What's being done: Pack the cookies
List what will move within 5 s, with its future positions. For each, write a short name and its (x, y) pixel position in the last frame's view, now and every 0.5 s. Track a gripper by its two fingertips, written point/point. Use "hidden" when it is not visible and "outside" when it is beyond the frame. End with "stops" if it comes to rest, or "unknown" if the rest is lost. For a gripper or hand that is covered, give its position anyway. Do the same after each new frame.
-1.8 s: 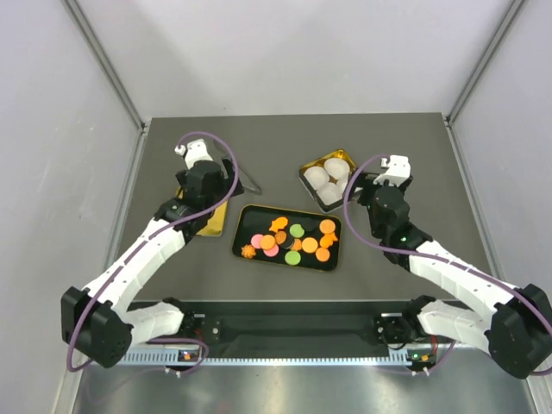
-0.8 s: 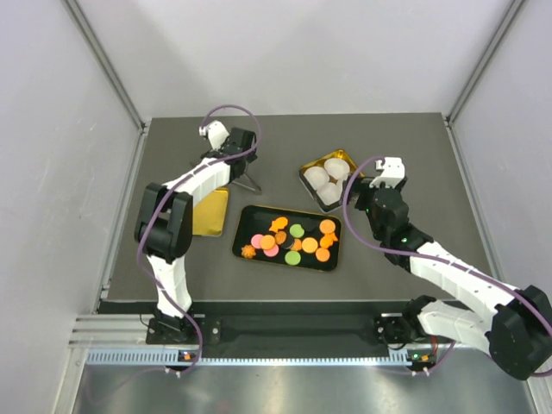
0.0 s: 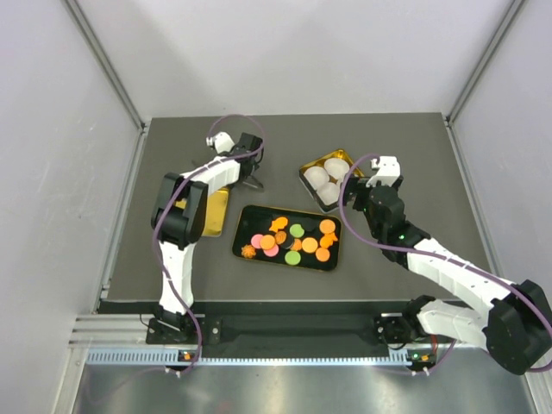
metal tongs: (233, 169) (233, 168) (233, 168) (234, 167) (234, 166) (233, 156) (231, 147) (233, 162) (252, 201) (254, 226) (252, 241)
robot's left gripper: (230, 182)/(245, 169) (228, 177)/(249, 171) (228, 181)/(248, 174) (231, 184)/(247, 173) (233, 182)/(246, 173) (231, 179)/(243, 176) (228, 160)/(241, 157) (230, 171)/(243, 170) (243, 207)/(255, 210) (250, 238)/(259, 242) (239, 247)/(250, 252)

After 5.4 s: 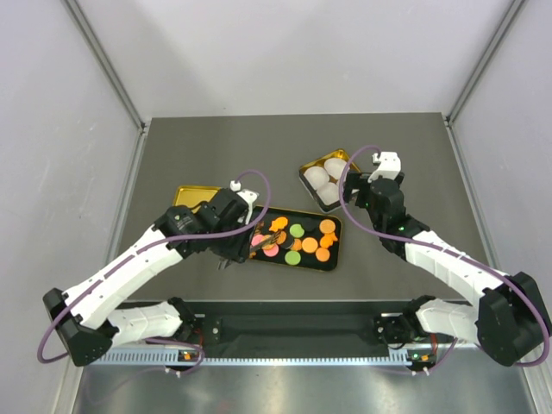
metal tongs: (248, 248) (247, 252) (247, 253) (247, 254) (247, 255) (254, 236) (279, 204) (312, 177) (320, 172) stops
round orange cookie: (267, 242) (267, 242) (267, 242) (267, 242) (267, 241) (273, 219) (297, 186) (326, 163) (334, 159) (337, 159) (337, 164)
robot's left gripper: (234, 251)/(247, 257) (232, 256)/(246, 261) (233, 258)/(247, 263) (234, 258)/(247, 263) (235, 259)/(246, 263) (237, 245)/(247, 249) (269, 204)/(279, 207) (304, 179)/(314, 182) (311, 175)/(320, 178) stops
robot's right gripper: (346, 182)/(377, 183) (346, 182)/(377, 183) (346, 182)/(377, 183) (346, 182)/(377, 183) (346, 182)/(377, 183) (347, 182)/(377, 183) (350, 182)/(381, 184) (377, 178)/(407, 188) stops

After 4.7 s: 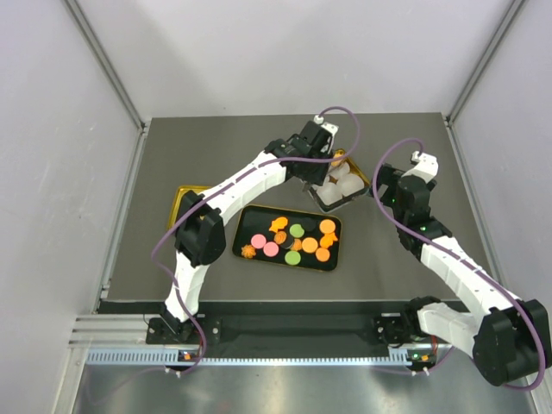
metal tongs: (323, 172) (318, 171) (296, 171) (267, 217) (262, 235) (260, 240) (257, 244) (257, 248) (258, 249) (257, 246) (256, 241)
robot's left gripper: (311, 177)/(322, 181) (311, 176)/(322, 181) (288, 180)/(300, 184) (255, 222)/(267, 227) (248, 240)/(260, 245) (247, 247)/(259, 252) (244, 250)/(256, 255) (245, 255)/(255, 260) (246, 255)/(254, 259) (245, 251)/(253, 255) (245, 247)/(252, 250)

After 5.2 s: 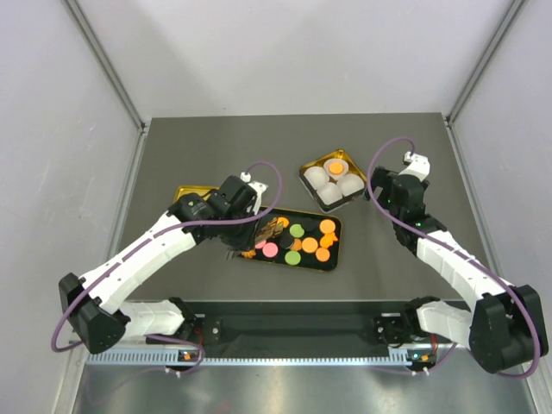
metal tongs: (256, 239) (256, 237) (257, 237) (259, 241) (255, 240) (254, 240) (254, 236) (271, 217) (306, 189) (330, 186) (330, 186)
orange swirl cookie: (277, 231) (279, 233) (279, 233) (278, 233) (275, 232) (273, 231) (273, 225) (289, 205) (326, 179) (351, 179) (351, 178)
robot's left gripper: (245, 244)/(253, 247) (247, 243)/(254, 246) (244, 242)/(257, 248) (245, 246)/(257, 251) (242, 245)/(254, 250) (242, 247)/(252, 251) (242, 240)/(251, 244) (257, 220)/(266, 223) (302, 189)/(311, 192) (319, 191)/(327, 194) (319, 190)/(327, 193)

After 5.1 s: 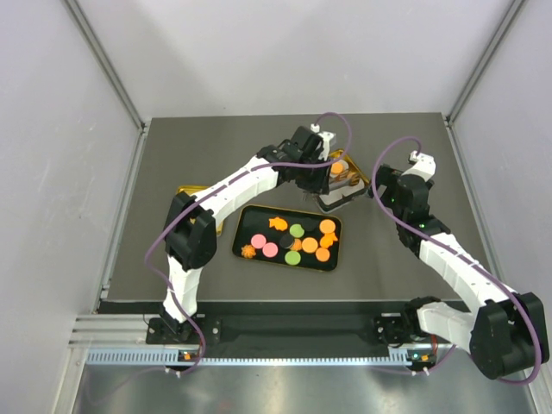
metal tongs: (330, 185) (330, 185) (329, 185) (329, 177) (286, 193) (264, 232) (262, 243) (263, 248) (263, 249) (261, 244) (268, 228)
black sandwich cookie: (286, 241) (286, 241) (286, 241) (286, 241) (286, 241) (286, 241) (286, 241) (286, 240) (286, 239) (285, 236) (292, 219)
robot's left gripper: (319, 190)/(327, 192) (319, 189)/(328, 192) (318, 189)/(328, 193) (318, 182)/(328, 186) (277, 199)/(287, 202) (251, 238)/(263, 242) (249, 248)/(262, 253) (248, 252)/(261, 257) (250, 255)/(259, 259) (247, 248)/(256, 252) (252, 238)/(261, 242)

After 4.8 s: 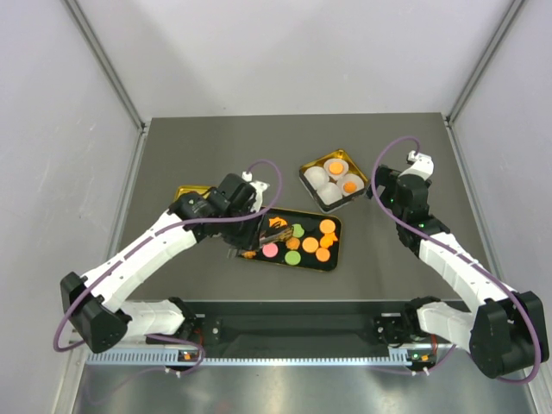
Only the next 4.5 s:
metal tongs: (260, 241) (285, 199) (296, 184) (301, 177) (303, 177) (302, 178) (302, 179) (299, 177) (279, 191) (267, 230)
black sandwich cookie: (285, 232) (307, 187) (314, 171) (316, 166) (315, 167) (315, 172) stops
robot's left gripper: (248, 244)/(258, 248) (269, 210)/(279, 213) (294, 178)/(303, 181) (292, 180)/(301, 183) (291, 185)/(300, 188) (290, 185)/(299, 188) (289, 184)/(300, 188) (288, 182)/(299, 186) (271, 189)/(283, 193) (255, 236)/(265, 241)

